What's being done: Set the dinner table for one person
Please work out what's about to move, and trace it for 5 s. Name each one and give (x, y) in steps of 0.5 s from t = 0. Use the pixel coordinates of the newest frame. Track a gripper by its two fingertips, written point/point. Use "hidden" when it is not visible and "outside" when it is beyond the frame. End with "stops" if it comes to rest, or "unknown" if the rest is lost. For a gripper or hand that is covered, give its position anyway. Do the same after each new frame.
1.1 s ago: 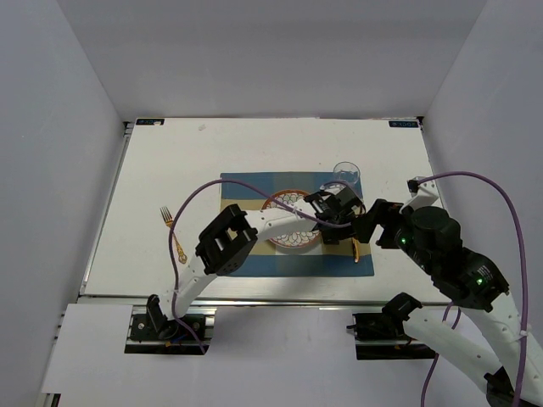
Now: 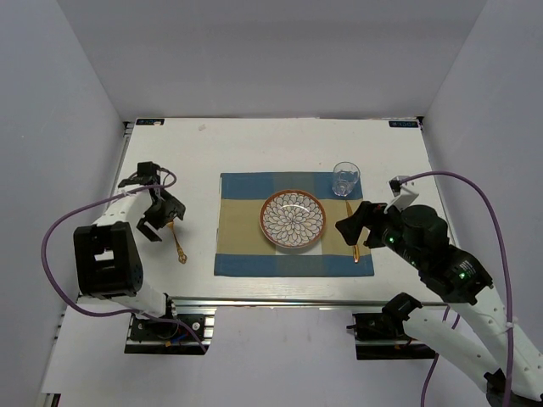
gold fork: (173, 233) (170, 236) (188, 215) (214, 218) (228, 229) (234, 235) (234, 238) stops
robot's left gripper: (161, 239)/(180, 220) (168, 245)/(176, 237) (187, 223)/(187, 223) (217, 214)/(217, 214) (233, 230)/(233, 230) (236, 236)/(236, 236) (234, 238)/(234, 238) (232, 240)/(232, 240) (231, 239)/(234, 239) (219, 236)/(242, 237) (177, 217)/(208, 207)
robot's right gripper: (337, 223)/(362, 221) (331, 223)/(356, 221) (330, 223)/(354, 220) (325, 234)/(348, 227) (327, 236)/(350, 229) (329, 238)/(352, 230) (330, 240)/(352, 232) (329, 241)/(352, 233) (329, 241)/(352, 233) (330, 241)/(353, 233) (372, 221)/(402, 220)

